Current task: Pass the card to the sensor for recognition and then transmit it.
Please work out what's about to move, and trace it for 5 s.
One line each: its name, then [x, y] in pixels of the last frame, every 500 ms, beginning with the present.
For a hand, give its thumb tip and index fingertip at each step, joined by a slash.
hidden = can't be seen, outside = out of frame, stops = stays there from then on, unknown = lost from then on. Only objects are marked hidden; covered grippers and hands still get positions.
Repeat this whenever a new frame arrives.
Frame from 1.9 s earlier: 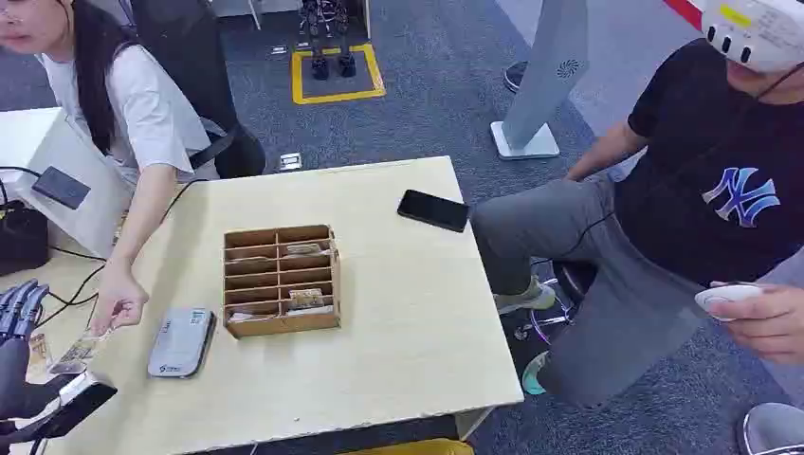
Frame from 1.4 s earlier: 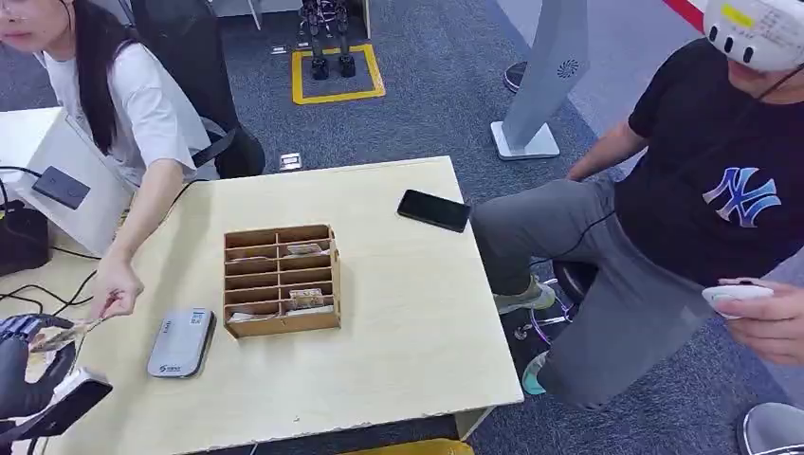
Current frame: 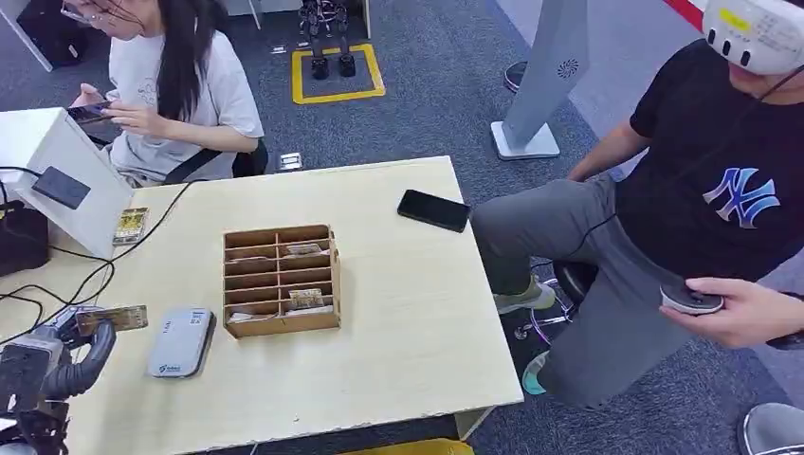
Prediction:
gold printed card: [111, 319] [126, 319] [149, 319] [164, 325] [168, 326] [168, 329] [166, 331] [170, 329] [177, 315] [122, 283] [116, 231]
white VR controller: [699, 302] [679, 300] [666, 299] [661, 311] [657, 320] [655, 322] [661, 313] [689, 297] [700, 285] [649, 248] [636, 248]
slim smartphone: [88, 112] [70, 100] [67, 95] [63, 94] [65, 95] [63, 96] [63, 93] [67, 95] [78, 104] [82, 103] [88, 102]
five-fingered robot hand: [106, 324]/[100, 310] [121, 324]/[113, 310] [144, 323]/[134, 310] [159, 328]/[150, 314] [163, 330]/[152, 316] [161, 333]/[150, 317] [159, 334]/[147, 318] [163, 332]/[151, 318] [172, 319]/[161, 309] [116, 293]/[103, 289] [109, 243]/[106, 233]
woman's hand, right in image: [111, 106]/[100, 112] [102, 96]/[93, 105] [99, 90]/[85, 104] [101, 90]/[84, 102] [103, 89]/[85, 102] [98, 93]/[87, 104] [97, 92]/[83, 102] [103, 97]/[92, 108] [137, 129]/[133, 141] [141, 195]/[141, 207] [119, 200]/[132, 214]
woman's hand, left in image: [85, 85]/[73, 111] [85, 77]/[69, 101] [83, 75]/[65, 97] [82, 76]/[63, 96] [88, 76]/[63, 97] [92, 78]/[65, 96] [90, 78]/[67, 94] [81, 78]/[68, 97] [73, 92]/[72, 109] [70, 87]/[74, 108] [75, 87]/[80, 107]
man's hand with wristwatch: [687, 283]/[660, 309] [666, 281]/[642, 307] [652, 281]/[630, 306] [646, 293]/[628, 320] [641, 301]/[625, 329] [637, 303]/[624, 331] [646, 295]/[627, 321] [686, 281]/[651, 302] [691, 264]/[663, 292] [648, 234]/[624, 244] [636, 231]/[611, 243]

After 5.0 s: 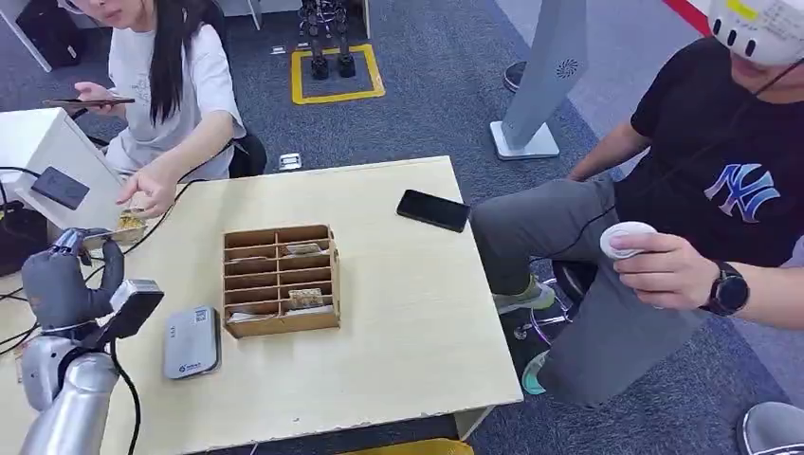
gold printed card: [116, 231] [130, 228] [128, 222] [124, 207] [126, 198] [128, 210] [129, 223] stops
white VR controller: [636, 248] [636, 249] [640, 252] [692, 243] [736, 233] [726, 235] [717, 237] [690, 245] [671, 249] [664, 250] [660, 249]
slim smartphone: [88, 102] [84, 97] [77, 93] [68, 88] [65, 85] [66, 85] [68, 84] [67, 80] [68, 70] stops
five-fingered robot hand: [109, 243]/[106, 233] [122, 236]/[118, 225] [124, 233]/[119, 220] [132, 240]/[100, 202] [150, 275]/[98, 210] [172, 345]/[133, 275] [193, 415]/[168, 339] [208, 450]/[218, 381] [213, 435]/[235, 373] [227, 405]/[241, 342] [244, 373]/[247, 308]
woman's hand, right in image: [119, 200]/[132, 214] [144, 214]/[145, 225] [144, 216]/[144, 226] [140, 194]/[138, 203] [138, 182]/[133, 191] [129, 200]/[124, 213] [120, 218]/[115, 234] [118, 221]/[112, 238] [119, 221]/[113, 240] [104, 153]/[92, 166] [85, 68]/[67, 73]
woman's hand, left in image: [75, 87]/[80, 107] [73, 81]/[68, 101] [69, 78]/[56, 96] [64, 75]/[49, 92] [62, 73]/[47, 90] [63, 72]/[49, 91] [64, 71]/[51, 92] [65, 62]/[53, 86] [81, 53]/[53, 75] [89, 54]/[52, 72] [93, 57]/[50, 72]
man's hand with wristwatch: [636, 231]/[611, 243] [636, 232]/[611, 243] [642, 236]/[617, 248] [689, 225]/[663, 235] [729, 213]/[703, 220] [721, 216]/[695, 224] [713, 219]/[687, 228] [688, 228]/[664, 238] [671, 234]/[647, 246] [664, 234]/[639, 247] [658, 234]/[633, 246]

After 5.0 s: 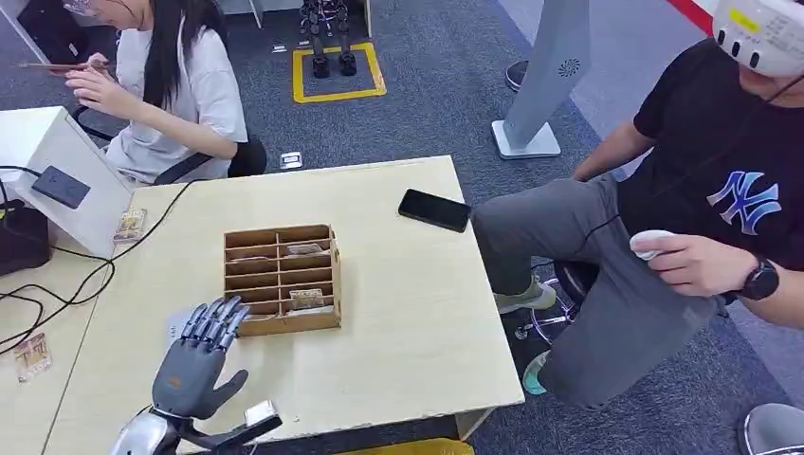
gold printed card: [253, 310] [253, 310] [253, 310] [253, 310] [253, 310] [253, 310] [253, 315] [251, 324] [251, 324] [233, 302] [184, 255]
white VR controller: [660, 249] [655, 244] [651, 238] [648, 240] [644, 242] [646, 243] [646, 246] [653, 245] [770, 143] [796, 127] [770, 149]
slim smartphone: [67, 67] [65, 62] [68, 68] [70, 70] [72, 72] [70, 74] [65, 75] [68, 75] [69, 82] [86, 108] hidden
five-fingered robot hand: [244, 373]/[247, 308] [247, 359]/[241, 292] [258, 358]/[249, 289] [261, 356]/[251, 286] [265, 353]/[254, 283] [268, 349]/[256, 280] [254, 323]/[260, 315] [256, 327]/[264, 318] [256, 327]/[264, 318] [229, 297]/[234, 287] [178, 246]/[183, 235]
woman's hand, right in image: [85, 68]/[67, 73] [69, 50]/[41, 55] [72, 55]/[38, 64] [74, 58]/[45, 60] [77, 61]/[51, 57] [80, 63]/[59, 55] [90, 63]/[73, 58] [95, 65]/[77, 60] [98, 71]/[77, 68] [150, 100]/[140, 94] [154, 130]/[145, 129]
woman's hand, left in image: [93, 57]/[50, 72] [75, 53]/[50, 68] [78, 58]/[54, 74] [80, 59]/[55, 75] [82, 61]/[56, 76] [83, 63]/[59, 78] [80, 59]/[68, 80] [80, 60]/[69, 80] [78, 68]/[71, 87] [75, 94]/[78, 112] outside
man's hand with wristwatch: [658, 234]/[633, 246] [651, 229]/[626, 239] [647, 222]/[623, 231] [644, 225]/[620, 235] [642, 228]/[618, 239] [643, 227]/[619, 239] [642, 234]/[618, 245] [651, 230]/[627, 243] [773, 126]/[759, 141] [801, 111]/[789, 125] [777, 131]/[756, 147]

